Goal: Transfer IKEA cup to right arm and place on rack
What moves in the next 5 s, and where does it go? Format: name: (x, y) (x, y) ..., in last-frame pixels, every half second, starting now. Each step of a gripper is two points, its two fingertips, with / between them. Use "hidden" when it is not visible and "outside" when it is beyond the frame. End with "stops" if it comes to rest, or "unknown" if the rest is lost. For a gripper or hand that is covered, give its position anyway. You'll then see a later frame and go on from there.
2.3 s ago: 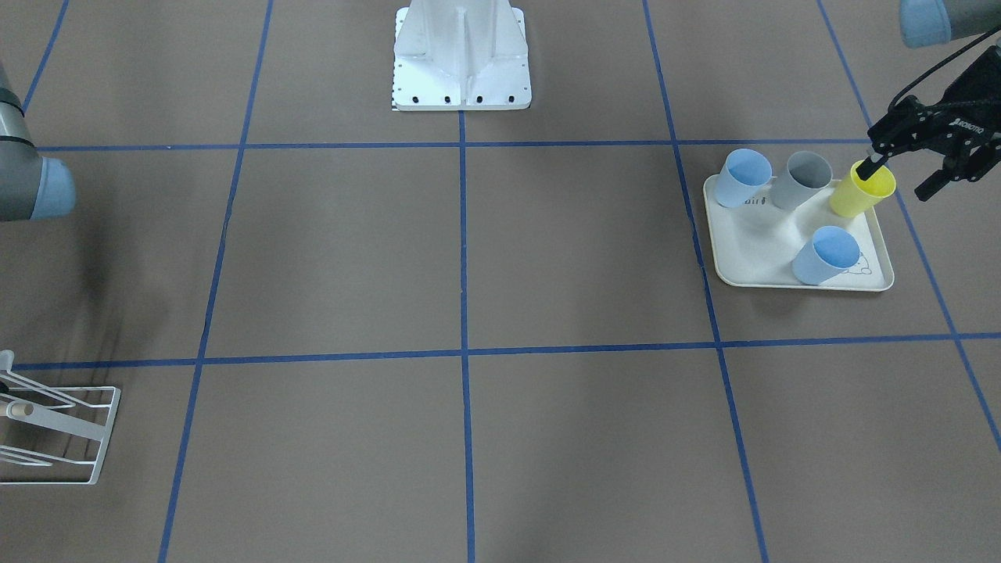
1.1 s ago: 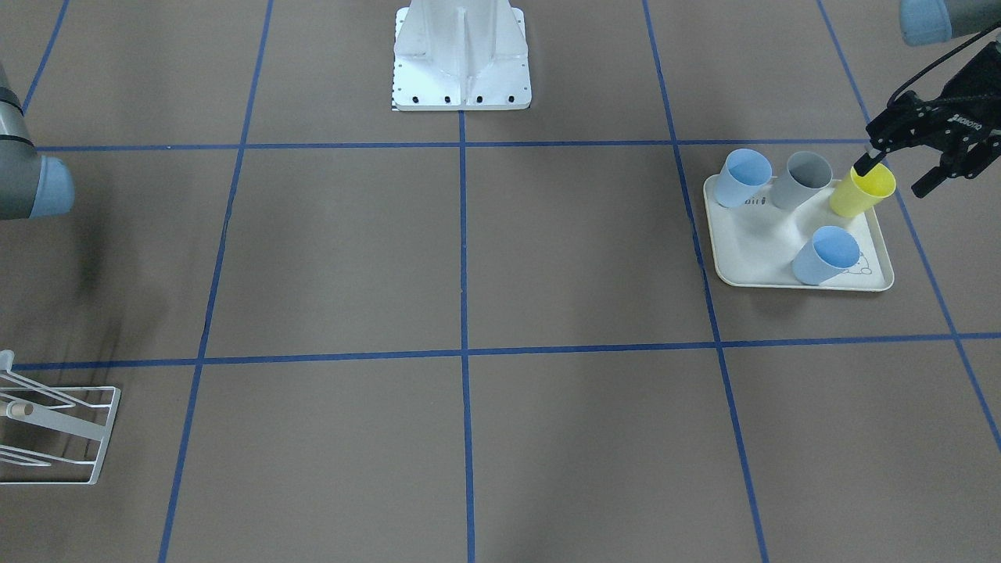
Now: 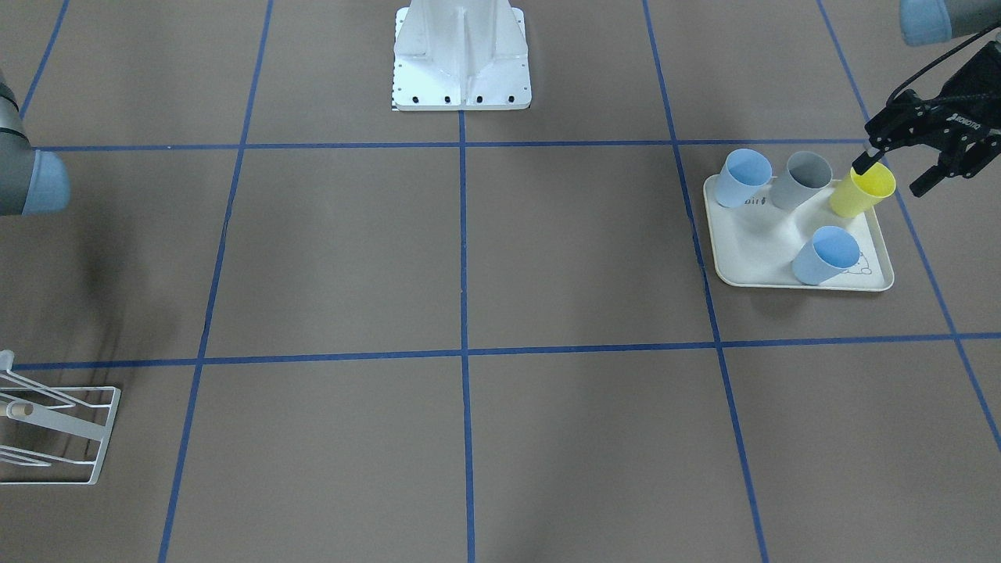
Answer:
robot's left gripper: (912, 192)/(858, 171) (913, 192)/(858, 171) (912, 192)/(858, 171) (912, 192)/(858, 171) (912, 191)/(858, 171) (912, 191)/(858, 171) (912, 191)/(858, 170) (912, 191)/(858, 170) (914, 191)/(860, 170) (936, 187)/(880, 167) (981, 193)/(918, 180)
robot's right gripper: outside outside outside outside outside outside outside outside outside outside (165, 288)/(84, 328)

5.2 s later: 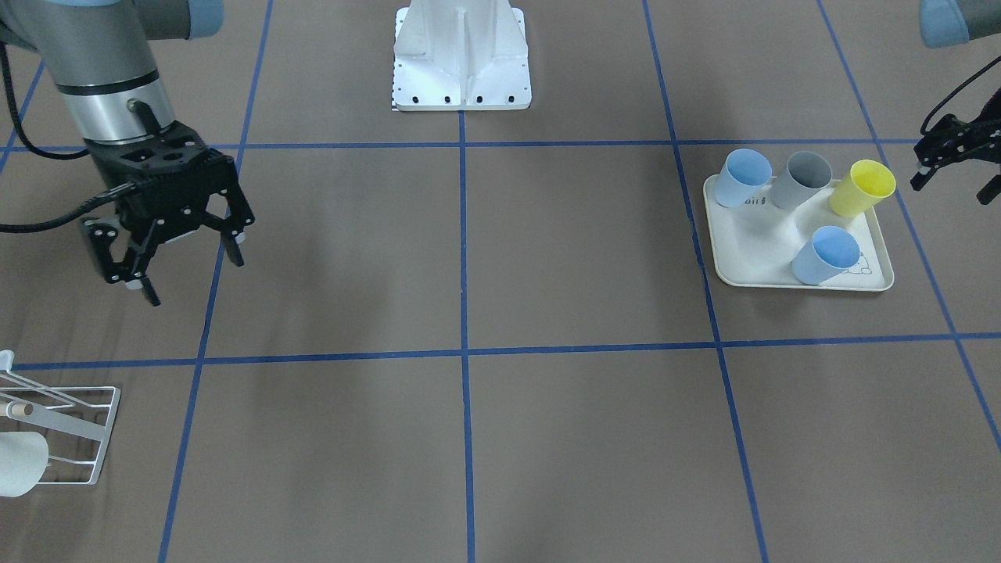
light blue cup: (826, 255) (826, 255) (824, 255) (822, 255) (812, 248) (784, 220) (742, 193) (659, 167) (577, 141) (522, 122) (509, 115)
robot's left gripper: (980, 201)/(918, 187) (930, 237)/(872, 227) (898, 263)/(846, 255) (870, 264)/(837, 258) (845, 256)/(844, 256) (848, 235)/(847, 234) (769, 193)/(768, 192) (636, 154)/(635, 153) (585, 142)/(584, 141) (555, 132)/(554, 131) (542, 125)/(541, 124)
robot's right gripper: (226, 267)/(149, 303) (347, 222)/(282, 253) (367, 213)/(303, 242) (367, 214)/(303, 243) (365, 218)/(301, 246) (403, 246)/(343, 281) (448, 250)/(397, 291) (463, 225)/(422, 268) (482, 174)/(450, 221) (495, 127)/(468, 176) (497, 110)/(471, 159)

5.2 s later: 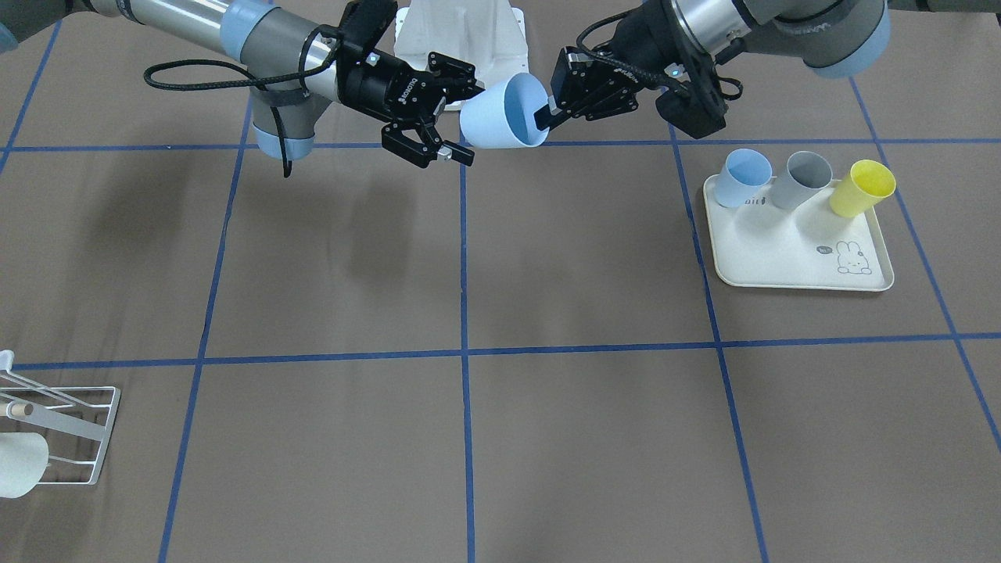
light blue cup: (505, 113) (504, 113) (504, 113) (483, 129) (434, 168) (385, 208) hidden hidden hidden hidden hidden
robot's left gripper: (540, 124)/(538, 124) (539, 125)/(537, 124) (538, 125)/(537, 124) (541, 124)/(532, 119) (605, 137)/(559, 111) (732, 185)/(687, 161) (872, 218)/(819, 195) (975, 215)/(913, 193) (980, 207)/(919, 186) stops
robot's right gripper: (498, 108)/(472, 157) (500, 106)/(477, 152) (502, 113)/(483, 149) (502, 113)/(483, 149) (491, 140)/(470, 175) (431, 193)/(398, 224) (261, 228)/(208, 252) outside outside outside outside

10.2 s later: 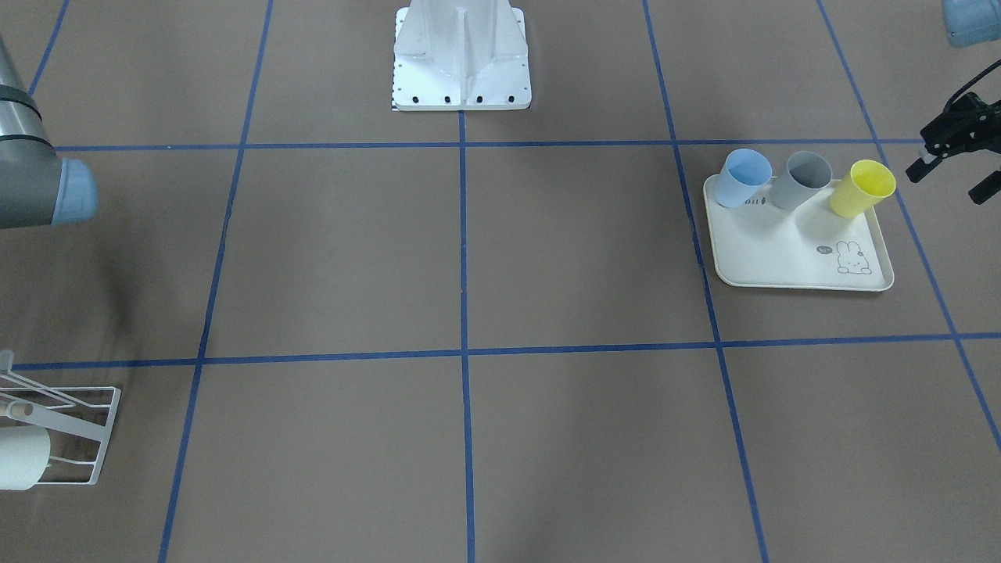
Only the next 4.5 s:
robot's left gripper: (972, 199)/(913, 178) (972, 198)/(913, 178) (975, 197)/(915, 177) (967, 197)/(907, 181) (960, 199)/(901, 190) (949, 195)/(894, 185) (927, 191)/(877, 180) (893, 188)/(887, 187) (887, 181)/(885, 181) (916, 171)/(915, 171)
robot's right gripper: outside outside outside (119, 239)/(49, 282) (231, 208)/(171, 250) (242, 204)/(184, 246) (242, 204)/(184, 246) (242, 204)/(184, 246) (248, 206)/(191, 249) (261, 222)/(205, 267)

